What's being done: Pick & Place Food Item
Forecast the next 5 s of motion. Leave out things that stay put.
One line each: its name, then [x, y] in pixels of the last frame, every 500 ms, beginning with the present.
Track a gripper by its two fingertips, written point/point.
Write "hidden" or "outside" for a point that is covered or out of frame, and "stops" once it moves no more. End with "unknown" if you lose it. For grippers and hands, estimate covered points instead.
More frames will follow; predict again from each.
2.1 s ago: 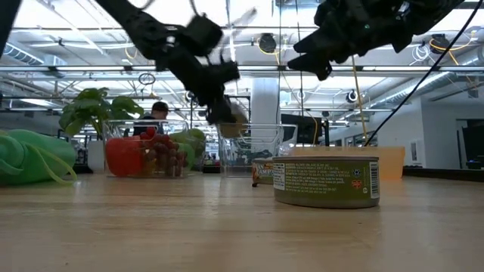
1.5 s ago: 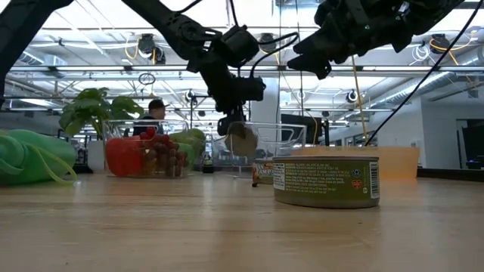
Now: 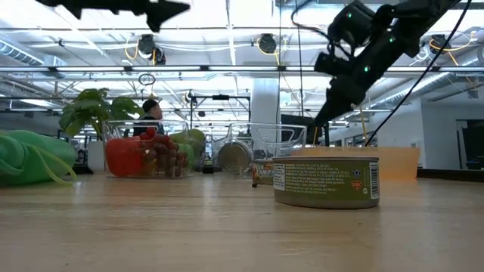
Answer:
Van Camp's tuna can: [278, 172] [278, 172] [278, 172] [278, 172] [278, 172] [277, 172] [290, 172] [324, 174] [358, 175] [367, 175] [375, 175]
clear plastic bin: [266, 150] [258, 150] [250, 150] stops
robot's left gripper: [191, 7]/outside outside outside [177, 15]/outside [171, 16]/outside [172, 25]/[163, 10] stops
robot's right gripper: [307, 120]/[309, 119] [294, 135]/[295, 132] [286, 122]/[286, 122] [285, 111]/[285, 118] [280, 101]/[288, 109] [293, 158]/[307, 157] [302, 165]/[316, 165] [356, 149]/[368, 152] [362, 145]/[373, 146] [374, 163]/[386, 164] [390, 174]/[401, 171]

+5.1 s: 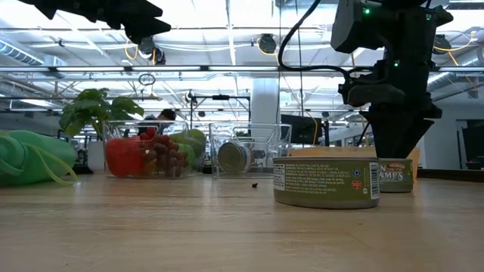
Van Camp's tuna can: [377, 175] [379, 156] [379, 156] [382, 156] [383, 157] [383, 157] [373, 158] [364, 159] [357, 159] stops
robot's left gripper: [171, 27]/[162, 12] [171, 27]/[162, 12] [171, 27]/[162, 12] [181, 38]/[175, 22] [196, 56]/[191, 42] stops
robot's right gripper: [393, 177]/[405, 173] [395, 178]/[407, 173] [402, 177]/[413, 171] [407, 177]/[417, 170] [412, 176]/[423, 168] [412, 163]/[424, 156] [388, 128]/[403, 129] [359, 133]/[374, 136] [345, 140]/[362, 143] [339, 134]/[357, 136] [361, 145]/[378, 145]

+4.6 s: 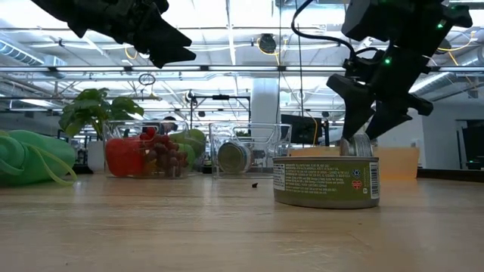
Van Camp's tuna can: [356, 159] [360, 159] [361, 159] [347, 142] [290, 76] [275, 53] [265, 44] [254, 51] [229, 89] [234, 123] [237, 141]
robot's left gripper: [196, 55]/[191, 42] [196, 55]/[191, 42] [196, 55]/[191, 42] [196, 55]/[191, 41] [222, 36]/[218, 21] [252, 49]/[250, 33] [254, 44]/[255, 27] [253, 45]/[254, 38] [225, 80]/[230, 83] [235, 118]/[237, 124] [238, 123]/[238, 130]
robot's right gripper: [340, 134]/[358, 137] [360, 145]/[378, 144] [351, 150]/[367, 150] [349, 150]/[359, 150] [292, 75]/[294, 76] [276, 51]/[276, 55] [265, 46]/[265, 50] [263, 43]/[263, 50] [278, 51]/[282, 62] stops

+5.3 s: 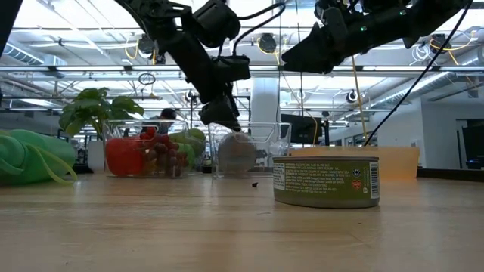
Van Camp's tuna can: [237, 153] [238, 168] stops
green-labelled tuna can: [326, 182] [326, 182] [326, 182] [326, 182] [327, 182] [330, 180] [334, 179] [334, 179] [335, 179] [335, 179] [339, 179]
robot's left gripper: [238, 119]/[238, 133] [233, 95]/[241, 108] [197, 49]/[195, 31] [160, 32]/[144, 6] [160, 34]/[144, 5] [160, 34]/[144, 3] [160, 34]/[145, 4] [161, 21]/outside [161, 23]/outside [161, 26]/outside [168, 38]/[156, 8]
robot's right gripper: [279, 54]/[282, 63] [279, 56]/[283, 64] [283, 43]/[284, 54] [299, 56]/[293, 75] [305, 146]/[300, 152] [301, 159]/[306, 161] [327, 138]/[328, 144] [341, 144]/[347, 156] [346, 150]/[353, 163] [348, 154]/[358, 164] [351, 164]/[360, 172]

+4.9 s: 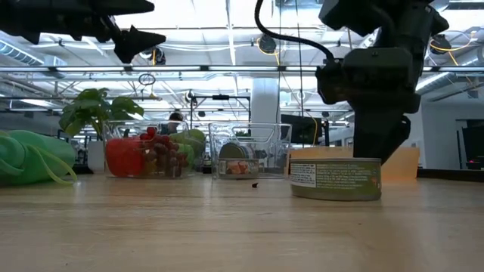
green-labelled tuna can: [336, 179] [353, 178] [358, 178] [367, 177] [363, 176] [371, 166] [363, 165] [338, 174] [324, 173] [318, 173] [340, 176]
robot's left gripper: [165, 35]/[153, 4] [173, 44]/[162, 14] [173, 44]/[162, 15] [173, 44]/[162, 15] [173, 44]/[162, 15] [173, 44]/[162, 15] [172, 45]/[162, 16] [172, 48]/[162, 19] [172, 48]/[162, 19] [172, 48]/[162, 19] [172, 45]/[162, 15]
robot's right gripper: [349, 164]/[357, 173] [363, 166]/[373, 172] [362, 160]/[371, 166] [367, 168]/[380, 167] [392, 188]/[405, 182] [427, 193]/[440, 185] [434, 191]/[445, 181] [362, 155]/[374, 154] [337, 153]/[346, 159] [314, 143]/[315, 147] [332, 136]/[326, 159]

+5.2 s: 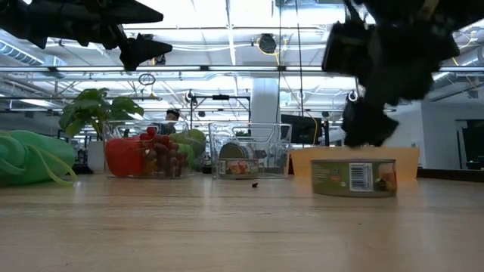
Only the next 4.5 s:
green-labelled tuna can: [354, 178] [355, 178] [355, 178] [356, 178] [358, 177] [360, 176] [370, 176] [369, 175] [356, 173] [346, 172]
robot's left gripper: [172, 45]/[162, 15] [172, 45]/[162, 15] [172, 45]/[162, 15] [172, 45]/[162, 15] [172, 45]/[162, 15] [172, 45]/[162, 15] [172, 47]/[162, 17] [172, 47]/[162, 17] [172, 49]/[162, 19] [179, 61]/[171, 33]
robot's right gripper: [343, 101]/[330, 139] [339, 133]/[337, 141] [346, 155]/[345, 157] [349, 156]/[348, 160] [353, 173]/[356, 172] [351, 170]/[356, 170] [367, 162]/[370, 158] [389, 178]/[392, 169] [375, 175]/[380, 168] [350, 159]/[350, 155]

